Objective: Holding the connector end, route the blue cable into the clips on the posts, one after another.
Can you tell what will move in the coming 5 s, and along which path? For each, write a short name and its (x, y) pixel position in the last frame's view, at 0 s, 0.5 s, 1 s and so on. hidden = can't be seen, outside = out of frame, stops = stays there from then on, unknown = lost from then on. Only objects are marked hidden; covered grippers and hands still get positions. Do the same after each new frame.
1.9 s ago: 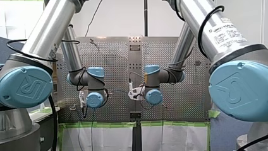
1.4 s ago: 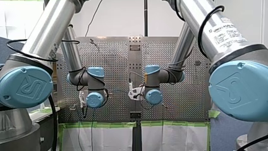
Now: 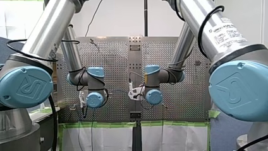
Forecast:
blue cable: (93, 117) (93, 117) (93, 117) (93, 117) (93, 117) (94, 117) (94, 117) (94, 115) (94, 108) (91, 101) (91, 93)
robot's left gripper: (105, 92) (105, 92) (105, 92) (105, 92) (105, 92) (107, 94) (107, 94) (107, 91) (105, 82) (102, 65) (100, 49)
robot's right gripper: (143, 90) (143, 90) (143, 90) (143, 89) (143, 89) (143, 89) (143, 89) (142, 86) (138, 71) (134, 64) (131, 57)

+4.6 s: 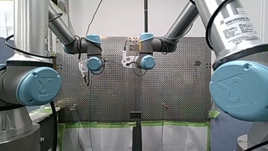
blue cable: (90, 99) (90, 93) (86, 90) (81, 88) (78, 87) stops
robot's left gripper: (102, 62) (99, 47) (96, 49) (93, 46) (90, 42) (88, 40) (88, 41) stops
robot's right gripper: (133, 63) (130, 57) (125, 54) (120, 48) (118, 45) (117, 41) (114, 45) (114, 42) (114, 44) stops

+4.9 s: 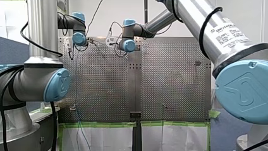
blue cable: (77, 87) (75, 87) (75, 88) (72, 88) (72, 88) (75, 88) (71, 88) (75, 87) (79, 87) (86, 87) (90, 86)
robot's left gripper: (86, 41) (85, 43) (85, 44) (85, 44) (85, 46) (86, 47) (85, 48) (85, 45) (85, 48) (85, 51) (87, 42)
robot's right gripper: (115, 44) (116, 43) (117, 46) (120, 48) (121, 46) (123, 46) (123, 46) (126, 45) stops

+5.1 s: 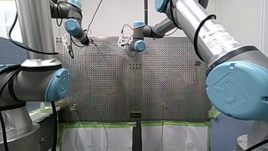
robot's left gripper: (87, 41) (87, 42) (89, 36) (90, 37) (90, 38) (90, 39) (93, 38) (99, 38) (101, 40) (101, 41) (101, 44)

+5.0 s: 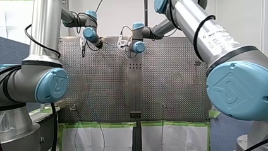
blue cable: (89, 87) (90, 87) (90, 87) (87, 87) (85, 87) (88, 87) (91, 87) (88, 87) (84, 86) (80, 85) (82, 85)
robot's left gripper: (101, 44) (102, 42) (102, 42) (102, 42) (101, 40) (101, 40) (102, 41) (105, 42) (109, 50) (117, 60) (121, 66)
robot's right gripper: (125, 47) (125, 47) (125, 47) (125, 47) (125, 47) (126, 48) (126, 48) (127, 52) (132, 62) (134, 72) (136, 78)

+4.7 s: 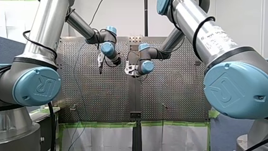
blue cable: (79, 85) (84, 84) (84, 84) (83, 84) (81, 82) (78, 78) (75, 75) (75, 74) (74, 75) stops
robot's left gripper: (119, 62) (122, 68) (124, 76) (126, 79) (129, 88) (135, 98) (141, 106) (143, 110) (146, 111) (151, 116) (154, 118)
robot's right gripper: (134, 74) (137, 80) (140, 83) (144, 92) (148, 96) (154, 101) (160, 108) (167, 112) (174, 114) (179, 113) (179, 112)

